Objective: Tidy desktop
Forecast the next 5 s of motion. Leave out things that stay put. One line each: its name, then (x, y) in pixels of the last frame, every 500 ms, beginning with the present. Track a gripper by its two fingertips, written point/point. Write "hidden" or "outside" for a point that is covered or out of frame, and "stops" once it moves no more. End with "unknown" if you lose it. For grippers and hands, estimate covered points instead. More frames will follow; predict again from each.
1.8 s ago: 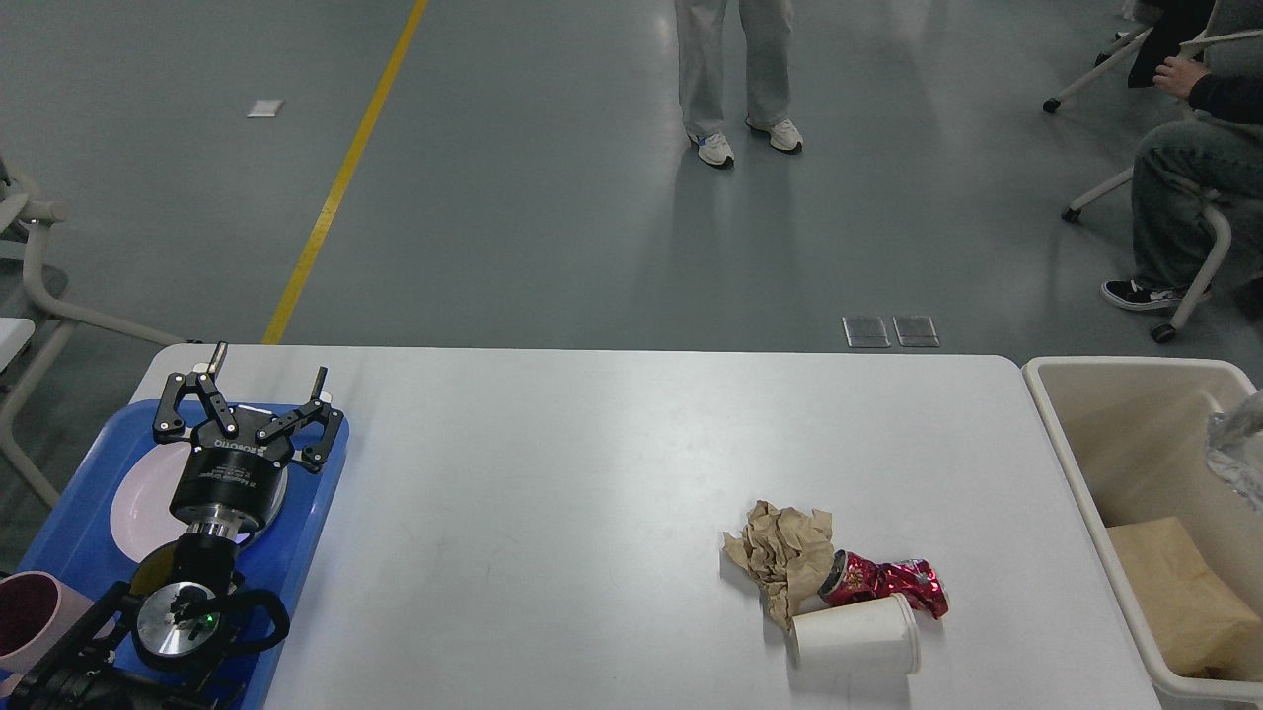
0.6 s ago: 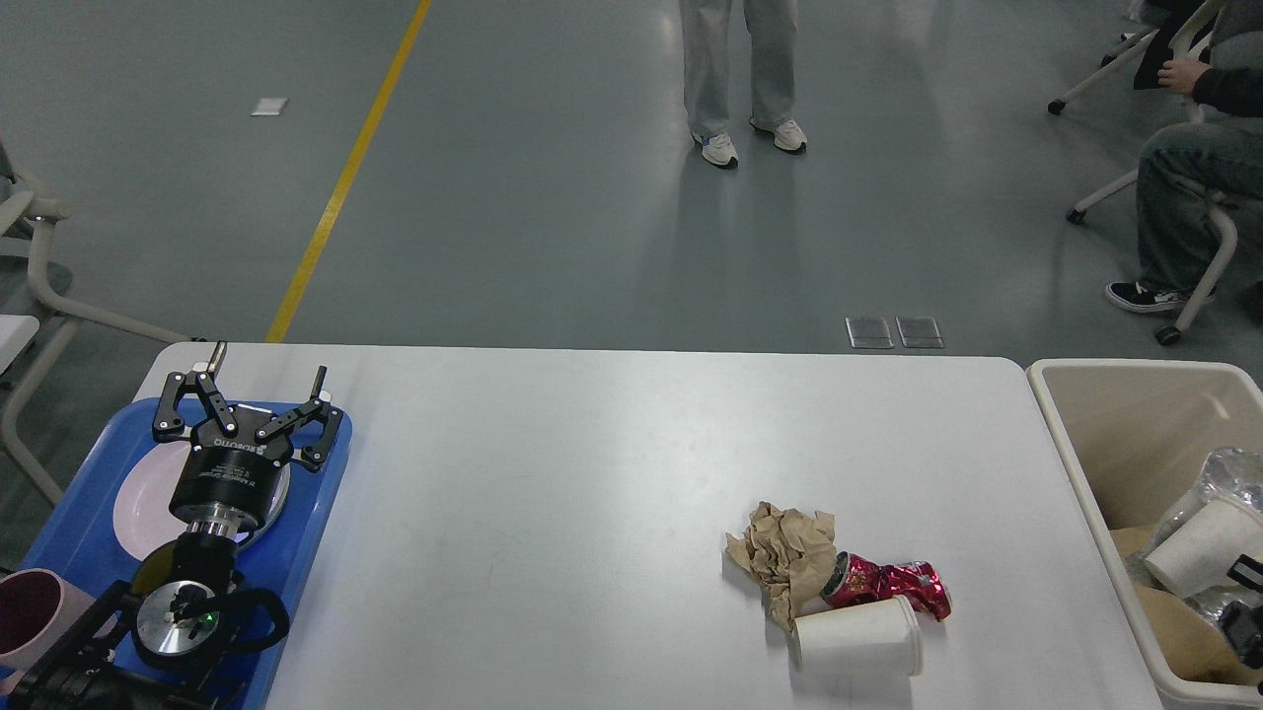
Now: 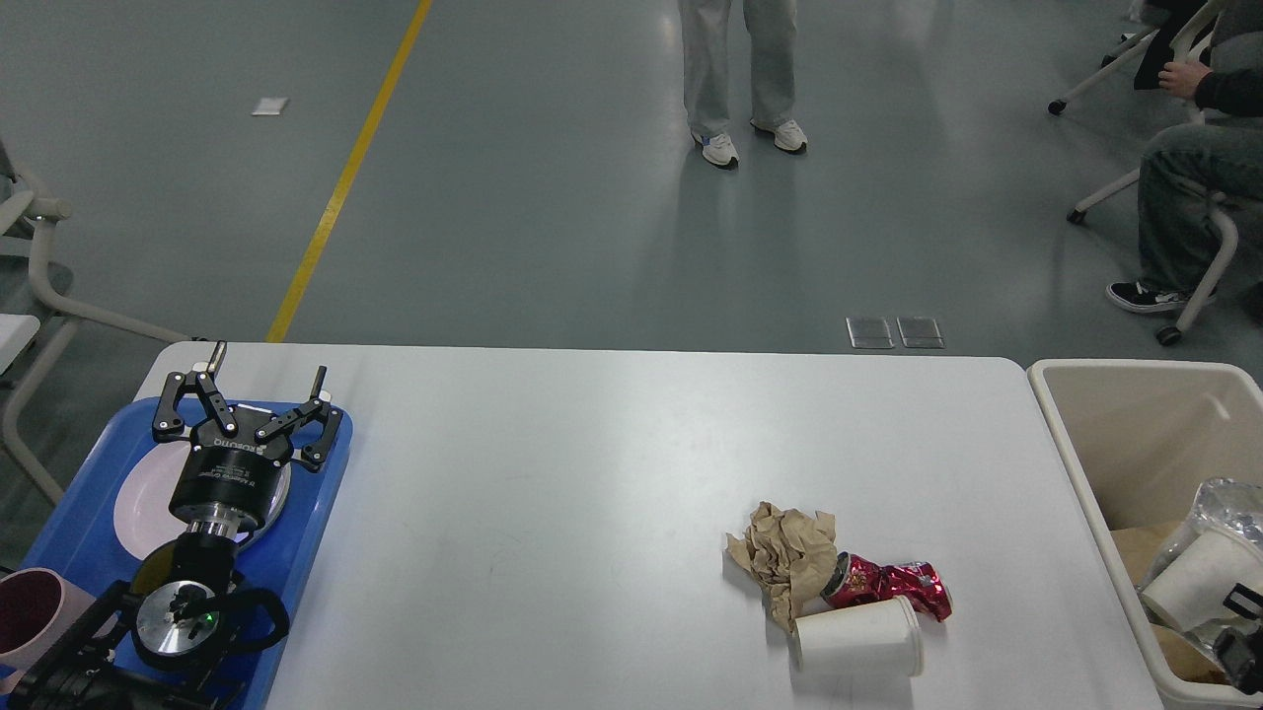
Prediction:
crumpled clear plastic wrap with white cup: (1210, 562) (1188, 601) (1180, 616) stops
robot's right gripper: outside outside (1191, 502)/outside (1031, 467)/(1145, 462) (919, 449)/(1031, 435) (828, 535)/(929, 519) (793, 620)/(859, 558) (817, 685)/(834, 601) (817, 684)/(834, 604) (843, 690)/(858, 612) (845, 684)/(857, 630)

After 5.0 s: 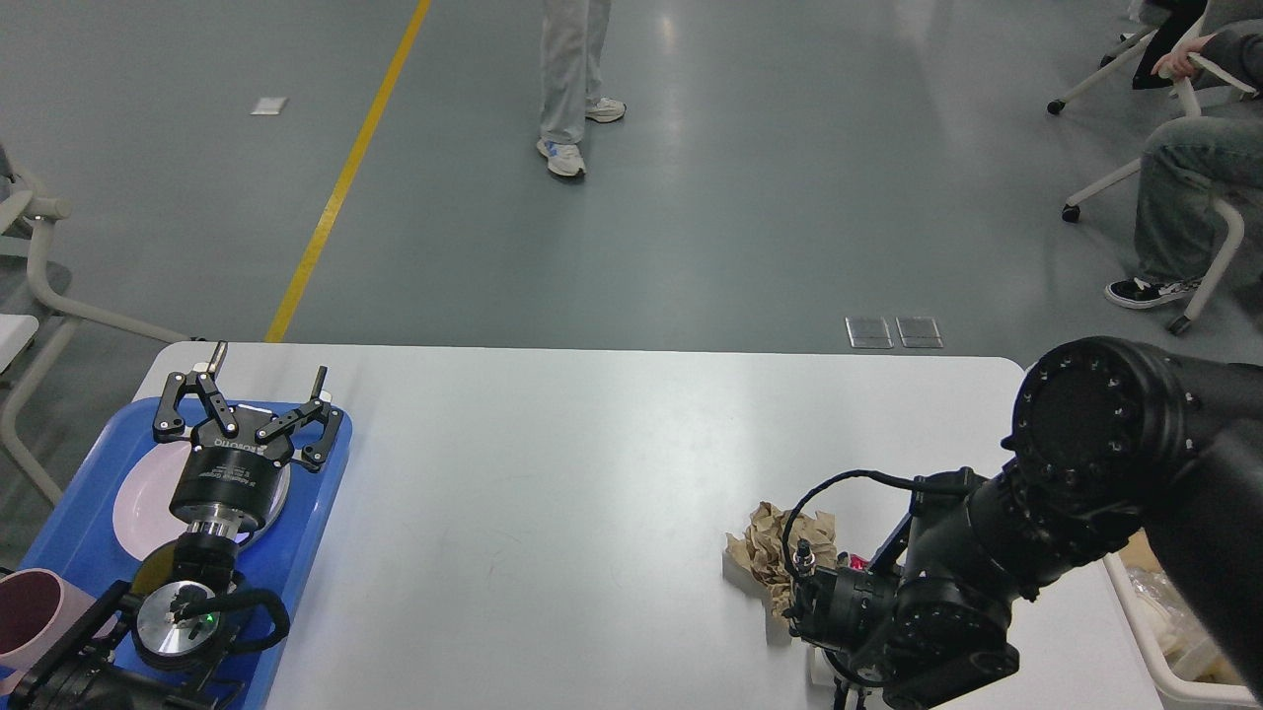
white paper cup: (864, 649) (887, 657) (908, 664) (959, 545) (1119, 478) (1232, 499) (1246, 541) (1235, 568) (1233, 580) hidden hidden
robot's right gripper: (845, 684)/(857, 629) (866, 667)/(866, 667) (880, 645)/(880, 645) (893, 528)/(893, 528) (1064, 437)/(1064, 437) (1233, 467)/(1233, 467) (1250, 535)/(1250, 535) (1216, 573)/(1216, 573) (1188, 560)/outside (1187, 560)/outside (1145, 495)/(1247, 524)

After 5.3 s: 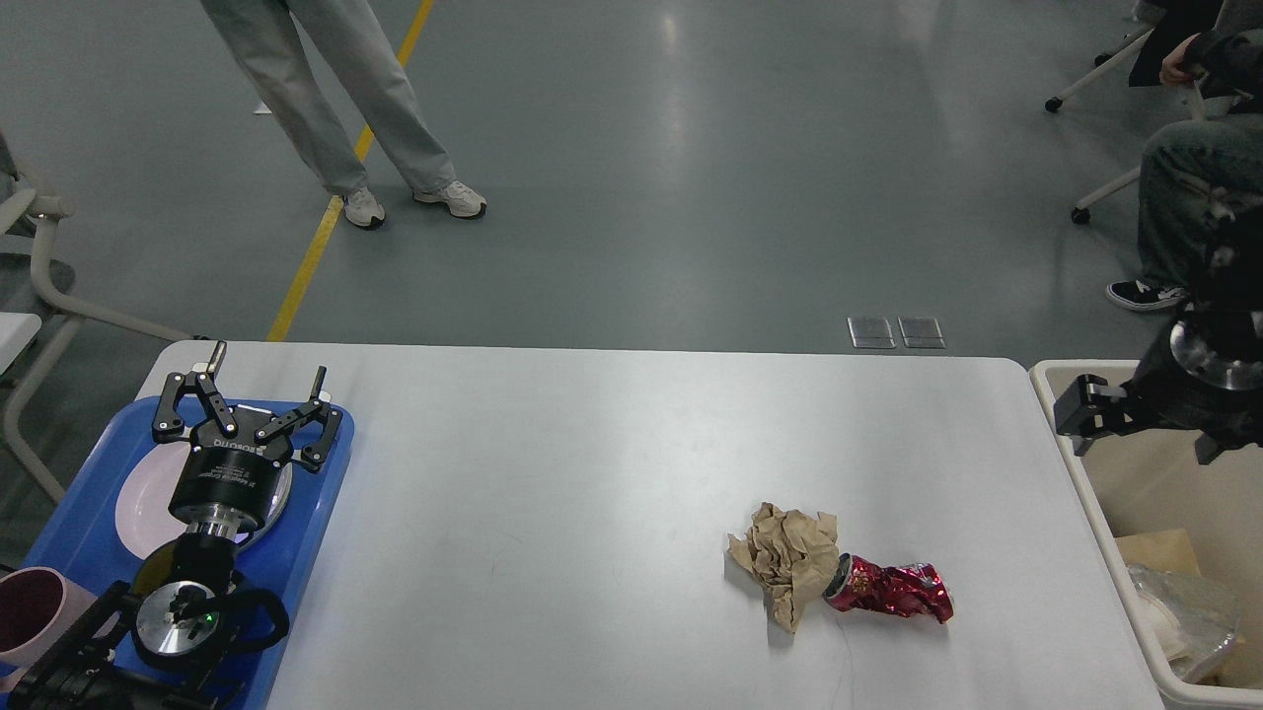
crushed red can: (886, 586) (886, 586) (886, 586) (886, 586) (886, 586) (886, 586) (885, 592) (886, 598) (921, 586) (999, 555) (1104, 506)
robot's right gripper: (1075, 446)/(1188, 454) (952, 432)/(1067, 417) (874, 452)/(981, 465) (841, 426)/(895, 506) (856, 507)/(886, 588) (887, 545)/(915, 624) (890, 582)/(900, 607) (888, 604)/(888, 604) (900, 597)/(900, 597) (991, 543)/(991, 543) (1029, 493)/(1029, 493)

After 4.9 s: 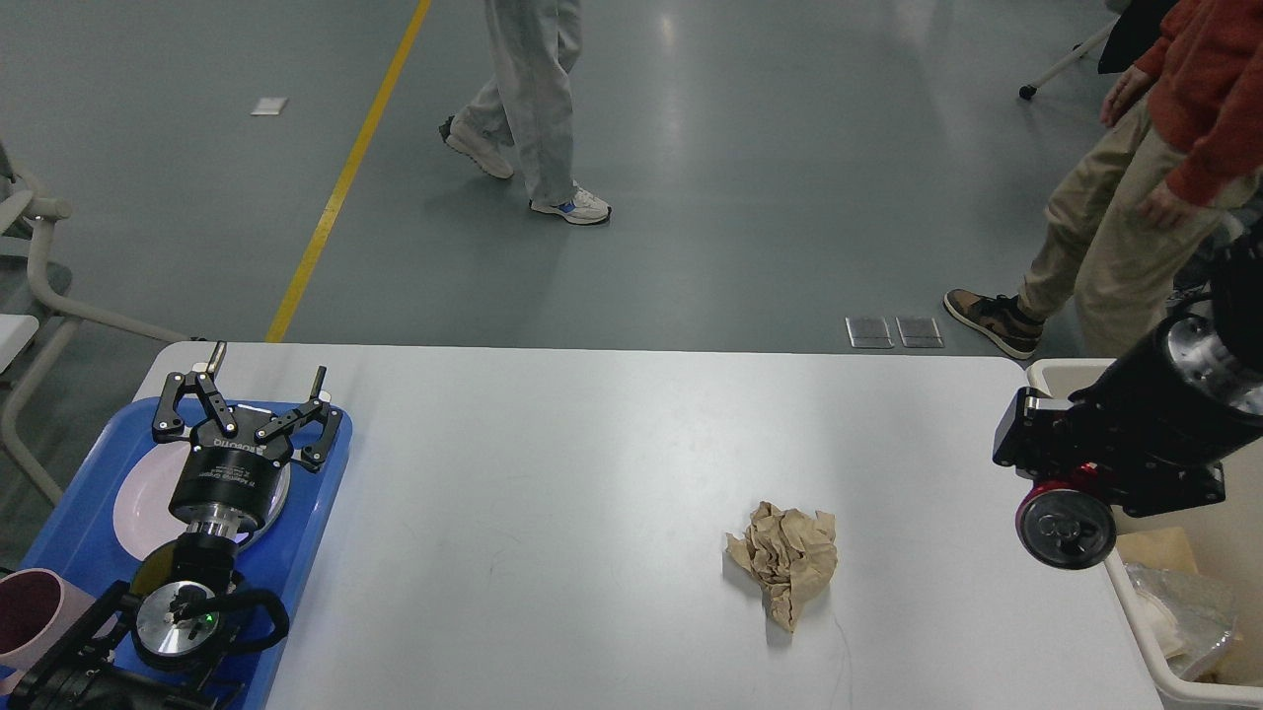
crushed red can: (1068, 515) (1254, 472) (1261, 549) (1232, 593) (1224, 606) (1196, 614) (1186, 627) stops
robot's right gripper: (1019, 498)/(1019, 498) (1238, 448)/(1238, 448) outside (1251, 577)/(1251, 577) (1236, 585)/outside (1212, 576)/outside (1217, 554)/outside (1118, 469)/(1233, 478) (961, 440)/(1085, 432) (842, 443)/(950, 430) (746, 479)/(827, 461)

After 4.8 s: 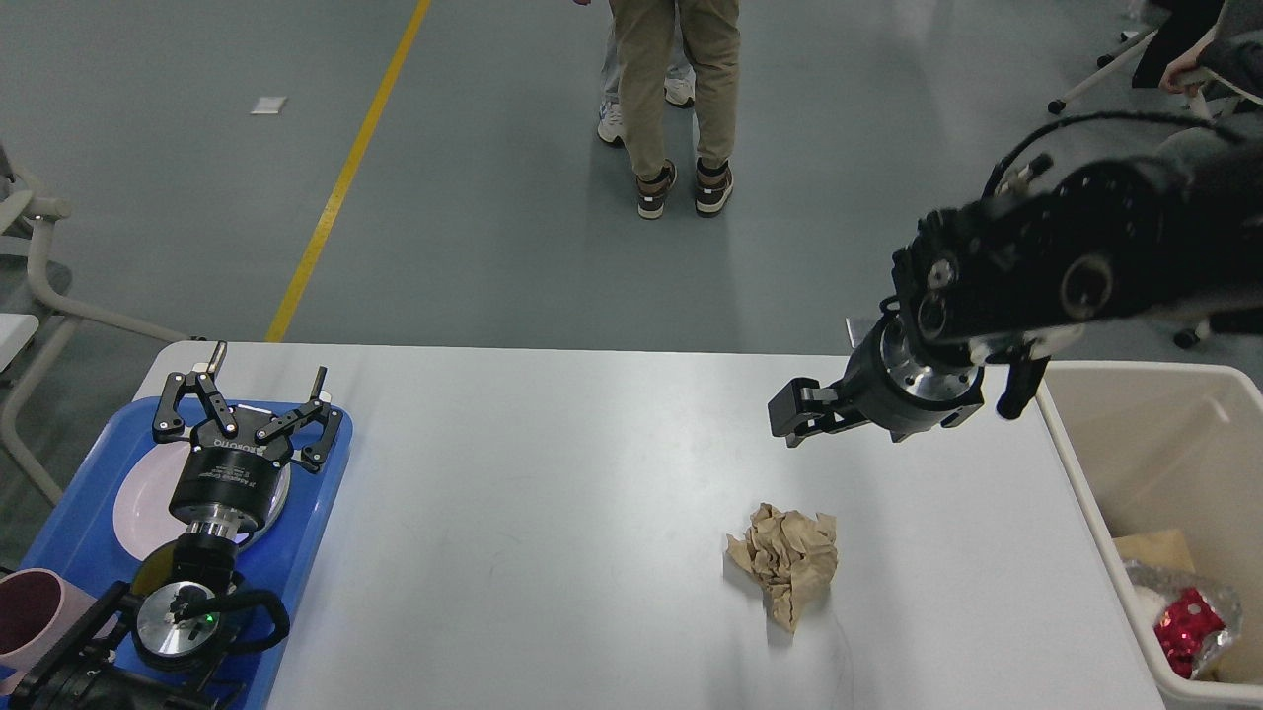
crumpled brown paper: (783, 560) (783, 560) (783, 561) (783, 563) (785, 573) (789, 575) (873, 522) (1019, 459) (1187, 468) (1256, 528) (1238, 579)
robot's right gripper: (779, 435)/(872, 430) (741, 512)/(817, 495) (759, 546)/(835, 530) (767, 557)/(818, 548) (792, 564)/(792, 564) (794, 570)/(794, 570) (889, 501)/(889, 501) (1023, 416)/(1023, 416) (1213, 436)/(1213, 436) outside (1255, 593)/(1255, 593)

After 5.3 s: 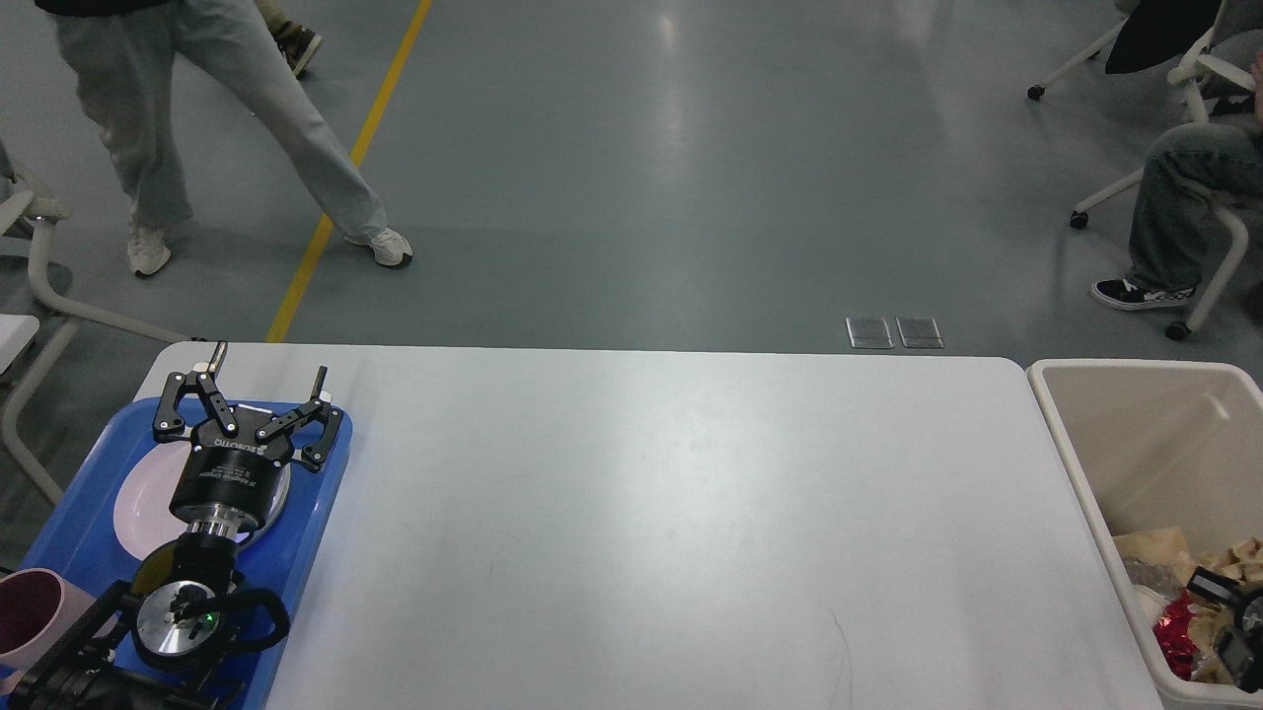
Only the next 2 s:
crumpled brown paper: (1228, 607) (1196, 618) (1178, 625) hidden hidden
robot's right gripper: (1214, 578)/outside (1209, 579)/outside (1237, 458)/outside (1175, 321)/(1111, 382) (1102, 319)/(1027, 365)

